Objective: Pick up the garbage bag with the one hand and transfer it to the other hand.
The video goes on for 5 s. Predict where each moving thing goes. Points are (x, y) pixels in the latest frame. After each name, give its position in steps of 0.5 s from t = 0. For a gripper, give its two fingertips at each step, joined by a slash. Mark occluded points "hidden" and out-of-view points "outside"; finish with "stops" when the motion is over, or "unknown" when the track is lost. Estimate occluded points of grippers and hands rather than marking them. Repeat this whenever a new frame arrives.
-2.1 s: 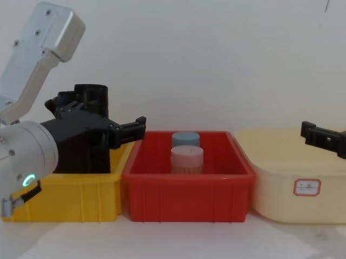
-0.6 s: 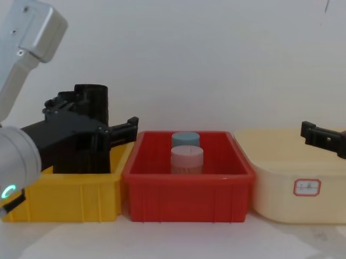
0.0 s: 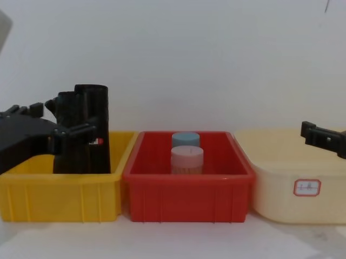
black garbage bag roll: (72, 145) (72, 145) (72, 145) (72, 145) (72, 145) (78, 145) (76, 146) (77, 130) (93, 90) (131, 52) (186, 42)
robot's left gripper: (45, 106)/(96, 122) (26, 110)/(76, 120) (39, 111)/(85, 120) (53, 107)/(97, 116) (62, 104)/(105, 113) (72, 107)/(104, 114) (73, 111)/(93, 115) (74, 100)/(92, 104) (90, 47)/(107, 52) (132, 8)/(148, 13) outside

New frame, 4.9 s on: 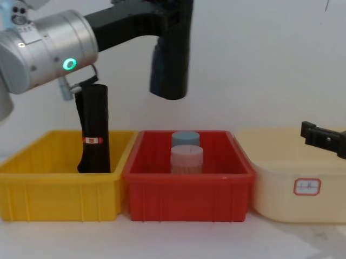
black garbage bag roll: (173, 42) (238, 42) (270, 49) (284, 56) (285, 59) stops
robot's left gripper: outside/(191, 1) outside outside (281, 7)/(299, 7) (282, 10)/(299, 10) stops
robot's right gripper: (302, 127)/outside (302, 127)/outside (303, 127)/outside (302, 127)/outside (299, 124)/outside (284, 111)/(331, 104) (279, 102)/(324, 99) (269, 98)/(314, 93) (260, 96)/(304, 91) (252, 96)/(296, 91) (260, 91)/(288, 88)

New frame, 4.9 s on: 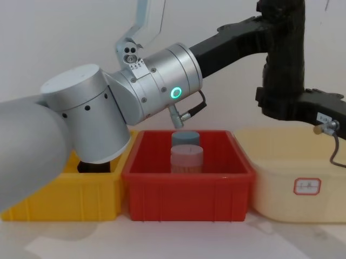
black garbage bag roll: (284, 60) (284, 59) (292, 57) (314, 62) (320, 106) (326, 143) (328, 146) (329, 149) stops
robot's left gripper: (282, 11)/(300, 11) (282, 11)/(300, 11) (277, 10)/(307, 11) (269, 11)/(315, 11) (269, 11)/(315, 11) (269, 11)/(315, 11) (266, 11)/(312, 11) (234, 11)/(279, 14) (178, 15)/(223, 20) (124, 11)/(171, 18) (97, 9)/(146, 16)
robot's right gripper: (258, 92)/(289, 89) (263, 89)/(289, 87) (265, 86)/(291, 84) (274, 87)/(299, 86) (296, 96)/(322, 98) (316, 107)/outside (329, 102)/outside (323, 85)/outside (299, 86)/(345, 86) (255, 104)/(300, 100) (211, 123)/(254, 114)

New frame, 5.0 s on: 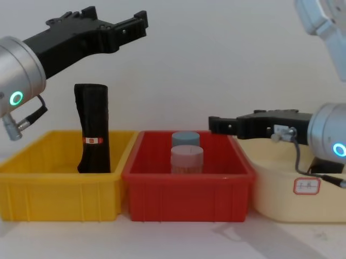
pink-lidded toothpick jar: (187, 172) (187, 172) (187, 172) (187, 172) (187, 172) (184, 173) (184, 167) (201, 139) (243, 108) (286, 96) (305, 132)
robot's left gripper: (97, 9)/(146, 16) (87, 8)/(137, 15) (85, 7)/(135, 15) stops
robot's right gripper: (211, 123)/(254, 114) (188, 130)/(231, 120) (168, 138)/(209, 126) (163, 146)/(203, 133) (164, 152)/(203, 140) (163, 158)/(194, 147) (165, 156)/(190, 146) (181, 118)/(207, 110) (223, 82)/(251, 74) (273, 76)/(302, 67) (302, 99)/(332, 91)

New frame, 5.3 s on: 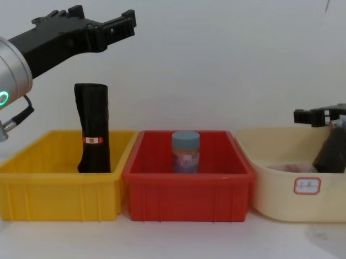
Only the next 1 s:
pink-lidded toothpick jar: (294, 174) (289, 174) (287, 174)
robot's right gripper: (298, 114)/(337, 108) (284, 112)/(327, 112) (267, 96)/(310, 98)

